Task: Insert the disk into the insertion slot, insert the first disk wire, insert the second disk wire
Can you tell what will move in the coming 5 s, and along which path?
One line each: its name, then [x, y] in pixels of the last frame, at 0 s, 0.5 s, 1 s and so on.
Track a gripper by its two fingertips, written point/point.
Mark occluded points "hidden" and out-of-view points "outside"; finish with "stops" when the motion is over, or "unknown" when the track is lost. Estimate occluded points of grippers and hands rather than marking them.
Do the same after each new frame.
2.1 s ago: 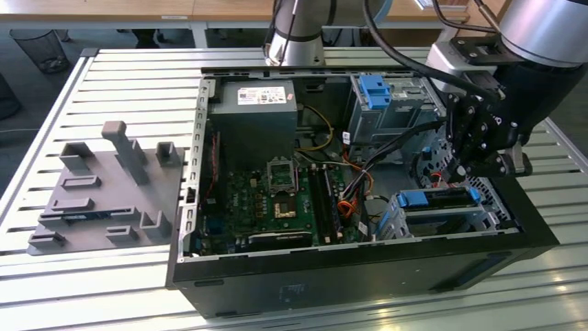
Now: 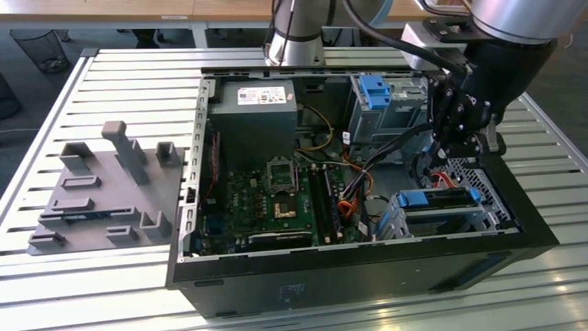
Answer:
gripper: [433, 163]/[433, 164] [431, 159]/[431, 159] [428, 156]/[428, 156] [427, 155]/[427, 155] [426, 153]/[426, 154] [423, 149]/[425, 153] [420, 144]/[425, 154] [418, 146]/[424, 157] [418, 150]/[424, 161] [418, 152]/[424, 162] [422, 157]/[423, 159]

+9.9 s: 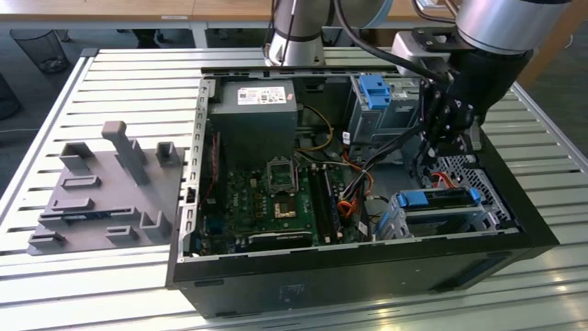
gripper: [423, 160]/[424, 162] [425, 164]/[426, 167] [424, 161]/[425, 164] [426, 167]/[427, 170] [427, 169]/[428, 172] [430, 176]/[431, 179] [431, 178]/[432, 181] [433, 183]/[434, 186] stops

